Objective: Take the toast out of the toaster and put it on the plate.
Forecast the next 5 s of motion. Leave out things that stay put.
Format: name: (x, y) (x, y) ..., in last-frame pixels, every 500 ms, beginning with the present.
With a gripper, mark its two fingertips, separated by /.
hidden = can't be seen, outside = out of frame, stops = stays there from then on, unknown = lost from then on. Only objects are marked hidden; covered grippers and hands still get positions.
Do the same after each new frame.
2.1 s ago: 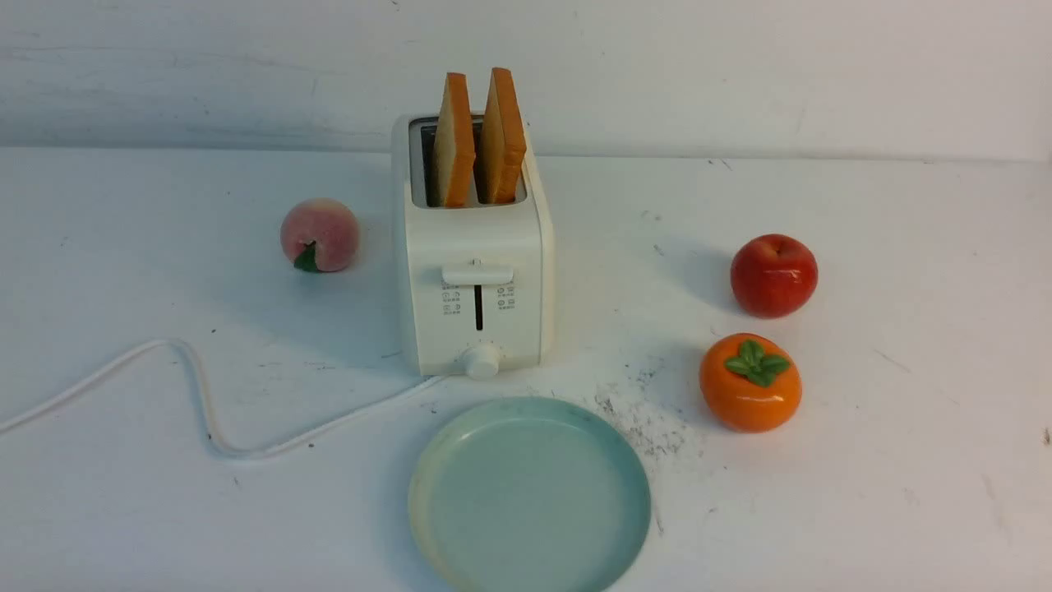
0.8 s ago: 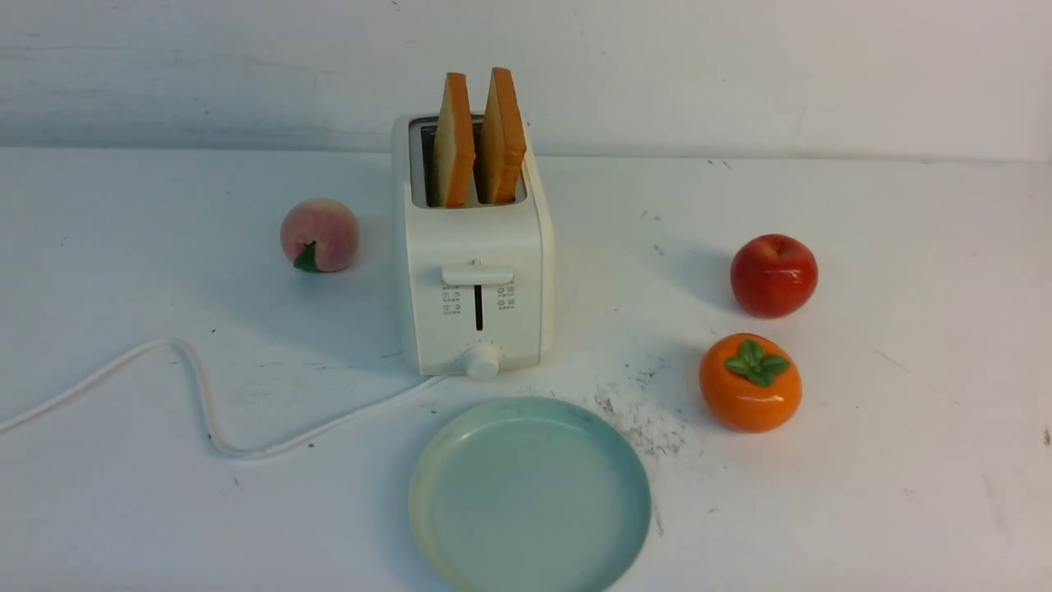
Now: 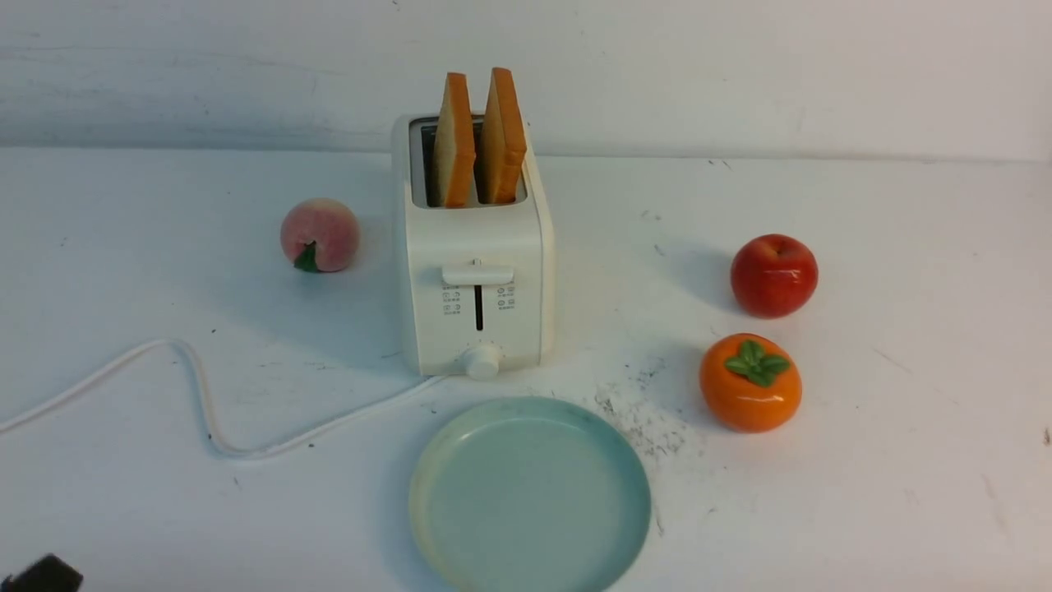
slice of toast: (501, 155) (501, 155) (501, 155) (501, 155) (501, 155) (501, 155) (501, 155) (501, 154) (498, 151) (544, 111) (656, 79)
robot's left gripper: outside/(65, 590) outside outside outside outside (284, 560)/(284, 560) (380, 566)/(380, 566) (379, 573)/(379, 573) (378, 576)/(378, 576) (376, 581)/(376, 581) outside
robot's right gripper: outside outside outside (913, 380)/(914, 381) (598, 193)/(599, 193) (611, 150)/(614, 150) (510, 146)/(543, 146) (487, 147)/(529, 143) (510, 159)/(525, 155) (528, 56)/(544, 53) (671, 63)/(690, 56)

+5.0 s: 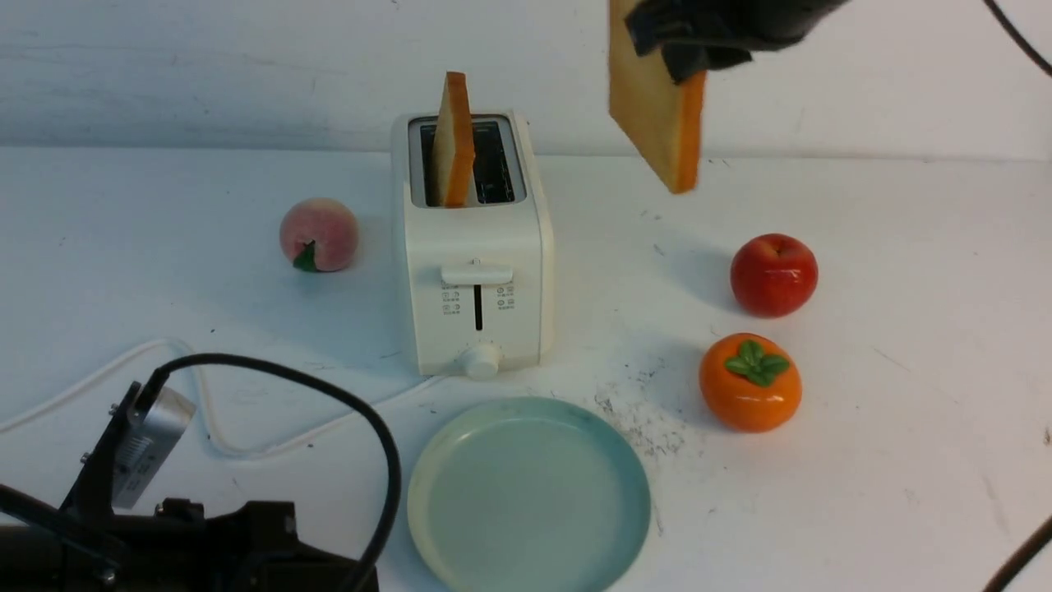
slice of toast: (656, 79) (643, 395) (540, 484) (503, 498) (490, 510) (494, 507) (506, 518) stops
pale green plate: (529, 497) (529, 497) (529, 497) (522, 499) (491, 508) stops
robot's left gripper: outside outside (355, 586)/(356, 585) (350, 579)/(353, 576) (349, 579)/(353, 576) (349, 580)/(354, 576) (348, 564)/(353, 560) (358, 392)/(363, 387) (221, 104)/(221, 104) (452, 194)/(452, 194) (488, 184)/(491, 184)
robot's right gripper: (671, 63)/(690, 56) (668, 328)/(685, 322) (569, 443)/(583, 438) (539, 473)/(552, 469) (551, 494)/(564, 490) (535, 467)/(580, 451) (593, 410)/(640, 388) (847, 335)/(847, 335) (1019, 486)/(1019, 486) outside outside

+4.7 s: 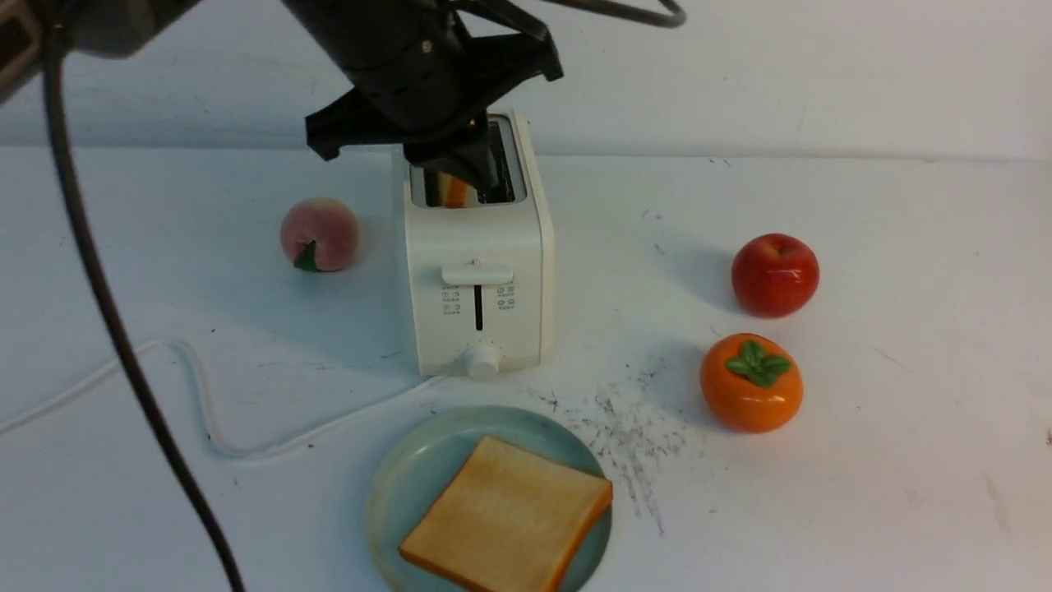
slice of toast: (506, 518) (506, 518) (506, 518) (506, 518) (506, 518) (506, 518) (506, 518) (506, 518) (506, 518) (512, 516) (527, 511)
slice of toast: (454, 158) (454, 158) (451, 158) (443, 157) (448, 157) (454, 158) (454, 158) (431, 80) (458, 167) (512, 336) (544, 412)
pale green plate: (488, 507) (488, 507) (488, 507) (488, 507) (488, 507) (488, 507) (488, 507) (488, 507) (488, 507) (495, 503) (513, 496)
robot's left gripper: (489, 174)/(489, 174) (464, 168)/(483, 166) (446, 140)/(496, 141) (439, 134)/(487, 138) (441, 97)/(494, 97) (452, 124)/(500, 130) (444, 140)/(490, 149) (451, 114)/(466, 118) outside (508, 440)/(527, 439) (533, 439)/(550, 436)
robot's right gripper: outside outside outside outside outside outside outside outside outside stops

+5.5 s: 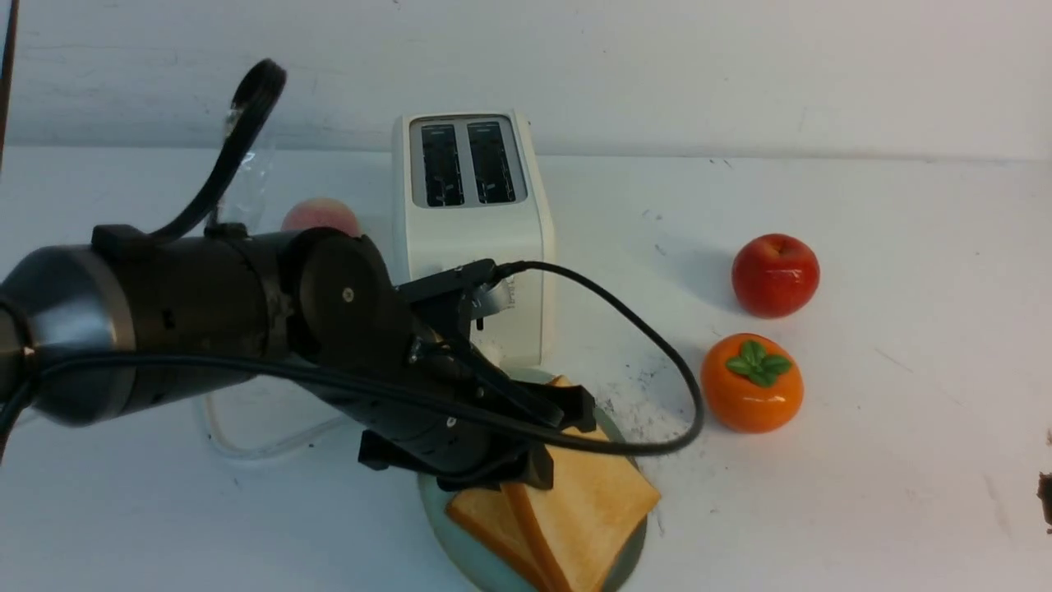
slice of toast: (542, 507) (551, 519) (559, 531) (552, 530) (545, 529) (540, 529) (544, 528) (557, 523) (564, 520) stops
slice of toast: (575, 488) (571, 493) (567, 497) (555, 495) (544, 494) (540, 492) (569, 453) (581, 466) (566, 492) (547, 492) (547, 492)
pale green plate: (531, 488) (538, 502) (544, 515) (543, 515) (543, 515) (543, 516) (545, 518) (557, 519) (564, 518) stops
robot's left gripper: (533, 481)/(549, 478) (522, 482)/(538, 480) (494, 498)/(536, 496) (426, 479)/(479, 484) (408, 475)/(461, 475) (509, 476)/(526, 476) (549, 442)/(566, 440) (542, 464)/(558, 463) (500, 470)/(537, 471) (431, 453)/(502, 469) (442, 444)/(442, 444)
robot's right gripper: (1047, 499)/outside (1046, 500)/outside (1043, 502)/outside (1041, 503)/outside (1034, 504)/outside (1033, 504)/outside (1033, 504)/outside (1031, 505)/(1050, 493) (1030, 505)/(1050, 493) (1030, 505)/(1050, 492) (1033, 545)/outside

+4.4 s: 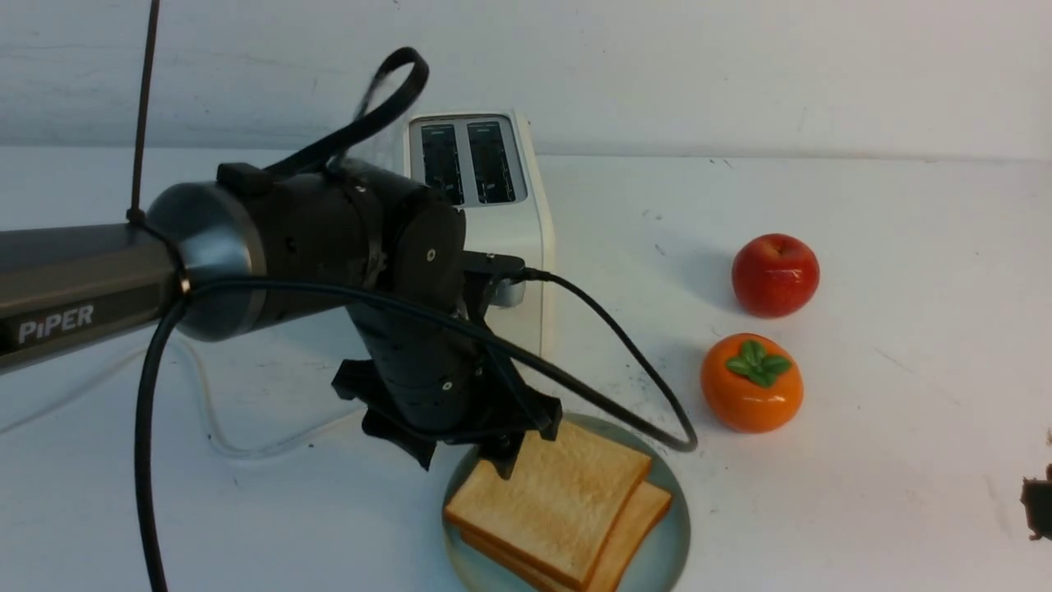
robot's left gripper: (440, 452)/(511, 466) (431, 466)/(446, 469) (452, 415)/(452, 415) (453, 415)/(453, 415) (458, 418)/(458, 418) (458, 418)/(458, 418) (459, 419)/(459, 419) (462, 420)/(462, 420) (458, 410)/(458, 411) (394, 293)/(396, 293) (153, 397)/(156, 398)
robot's right gripper: (1030, 505)/(1050, 492) (1030, 516)/(1050, 503) outside outside outside outside outside outside outside outside outside

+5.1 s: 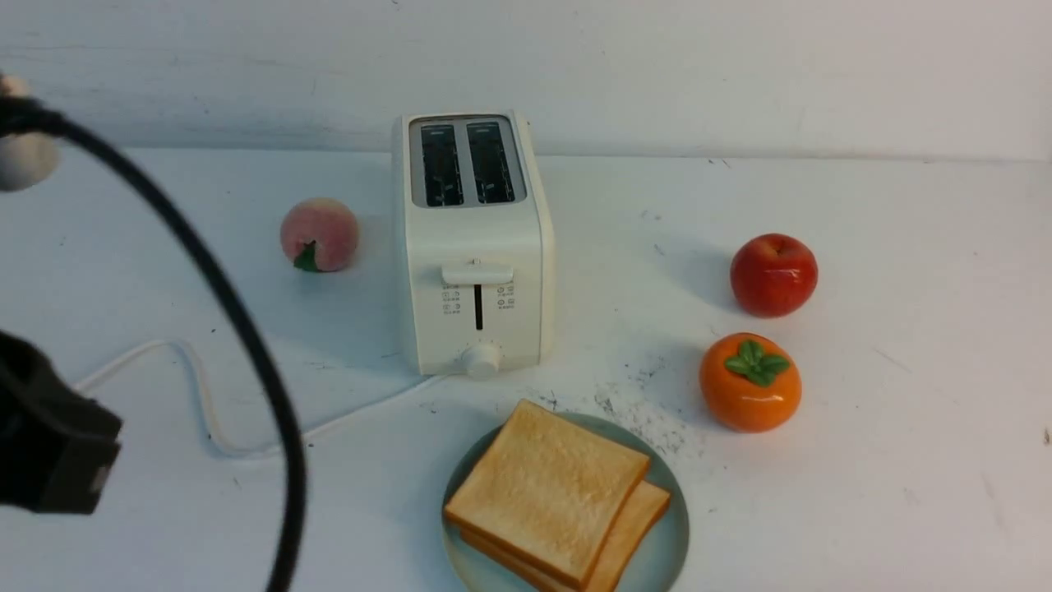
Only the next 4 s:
robot's left gripper: (94, 431)/(97, 432) outside outside (203, 462)/(203, 462) (202, 487)/(202, 487) (233, 561)/(233, 561) outside outside outside

